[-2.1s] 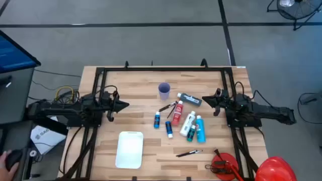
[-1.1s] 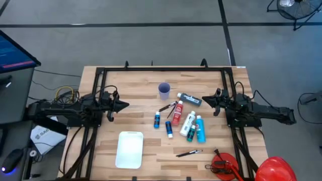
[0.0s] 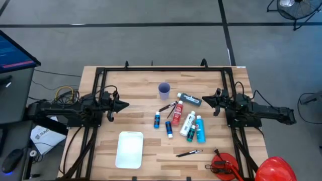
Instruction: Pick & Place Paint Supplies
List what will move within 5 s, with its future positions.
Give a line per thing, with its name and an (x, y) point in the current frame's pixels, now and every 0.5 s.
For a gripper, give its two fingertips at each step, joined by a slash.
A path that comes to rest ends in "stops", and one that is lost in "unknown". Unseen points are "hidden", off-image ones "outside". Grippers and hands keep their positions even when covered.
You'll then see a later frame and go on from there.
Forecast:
robot's left gripper: (130, 105)/(130, 105) (130, 105)/(130, 105) (130, 105)/(130, 105) (130, 105)/(130, 105) (118, 87)/(118, 87) (128, 95)/(128, 95) (144, 101)/(144, 101) (142, 100)/(142, 100) (143, 101)/(143, 101) (147, 107)/(146, 107) (147, 107)/(147, 107)
robot's right gripper: (202, 97)/(202, 97) (202, 97)/(202, 97) (202, 97)/(202, 97) (202, 97)/(202, 97) (202, 97)/(202, 97) (202, 97)/(202, 97) (202, 97)/(202, 97) (202, 97)/(202, 97) (209, 91)/(209, 91) (212, 106)/(212, 106) (202, 128)/(202, 128)

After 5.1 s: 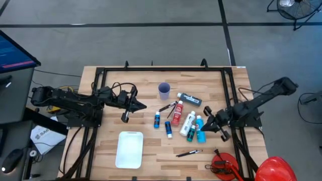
robot's left gripper: (147, 107)/(147, 107) (147, 113)/(147, 113) (157, 130)/(157, 132) (162, 128)/(162, 131) (161, 132)/(160, 136) stops
robot's right gripper: (200, 131)/(200, 131) (202, 148)/(202, 148) (201, 153)/(201, 153) (202, 158)/(202, 158) (200, 154)/(200, 154) (202, 151)/(202, 150) stops

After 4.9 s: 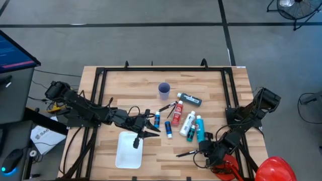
thin paintbrush with silver ferrule: (190, 153) (187, 144) (185, 140) (182, 139) (179, 138) (177, 137) (176, 135) (176, 134) (176, 134) stops
black paintbrush: (187, 153) (188, 149) (187, 146) (185, 143) (184, 142) (183, 139) stops
robot's left gripper: (161, 132)/(160, 135) (161, 132)/(160, 135) (166, 136)/(165, 139) (175, 145)/(174, 148) (176, 141)/(174, 146) (173, 135)/(173, 141) (173, 131)/(172, 137) (172, 130)/(172, 136) (172, 131)/(172, 135) stops
robot's right gripper: (202, 151)/(202, 148) (201, 148)/(201, 148) (200, 146)/(200, 146) (195, 147)/(195, 147) (191, 145)/(191, 145) (189, 140)/(189, 140) (189, 138)/(189, 138) stops

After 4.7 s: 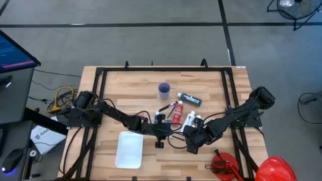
thin paintbrush with silver ferrule: (175, 133) (174, 132) (174, 131) (175, 130) (169, 124) (161, 118) (160, 116) (161, 114) stops
robot's left gripper: (171, 131)/(171, 134) (170, 132)/(170, 133) (170, 132)/(170, 132) (170, 130)/(170, 130) (170, 126)/(170, 127) (155, 120)/(155, 120) (158, 121)/(158, 121) (159, 115)/(159, 116) stops
robot's right gripper: (188, 136)/(188, 136) (187, 136)/(187, 135) (186, 135)/(186, 133) (179, 129)/(179, 125) (188, 127)/(188, 124) (176, 118)/(177, 114) (167, 117)/(168, 110) (167, 115)/(168, 105) (167, 108)/(169, 98) (158, 115)/(159, 105) (161, 115)/(162, 107)

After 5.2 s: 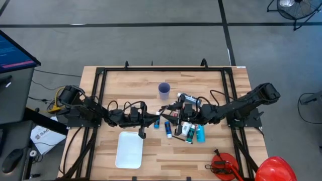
thin paintbrush with silver ferrule: (162, 112) (163, 112) (165, 106) (168, 88) (167, 82) (165, 86) (165, 88) stops
robot's left gripper: (160, 116)/(160, 116) (160, 116)/(160, 117) (159, 111)/(160, 118) (152, 107)/(155, 117) (153, 108)/(155, 117) stops
robot's right gripper: (161, 114)/(161, 108) (163, 109)/(163, 108) (165, 104)/(165, 104) (168, 82)/(168, 82) (166, 77)/(166, 77) (164, 81)/(164, 81) (164, 82)/(165, 81) (164, 83)/(166, 81) (163, 86)/(165, 84) (165, 104)/(166, 101) (170, 125)/(171, 122)

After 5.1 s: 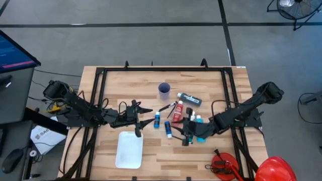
robot's right gripper: (171, 127)/(172, 124) (182, 120)/(183, 118) (190, 102)/(191, 100) (196, 100)/(198, 97) (194, 101)/(199, 94) (195, 103)/(200, 96) (195, 103)/(200, 96) (194, 103)/(199, 96) (195, 108)/(199, 101) (193, 105)/(197, 100) (194, 104)/(197, 100)

